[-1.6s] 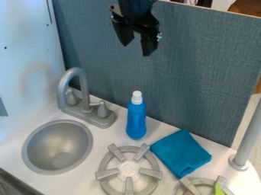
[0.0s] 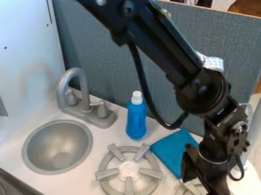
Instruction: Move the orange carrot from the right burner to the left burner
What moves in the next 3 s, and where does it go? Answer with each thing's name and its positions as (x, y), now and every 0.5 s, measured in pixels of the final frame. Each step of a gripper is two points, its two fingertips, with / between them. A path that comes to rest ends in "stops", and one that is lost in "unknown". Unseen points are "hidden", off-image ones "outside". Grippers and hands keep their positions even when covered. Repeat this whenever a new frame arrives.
orange toy carrot: hidden hidden hidden hidden hidden (156, 164) (137, 162)
black robot gripper: (185, 182)/(220, 193) outside outside outside outside (159, 153)/(180, 150) (140, 153)/(156, 148)

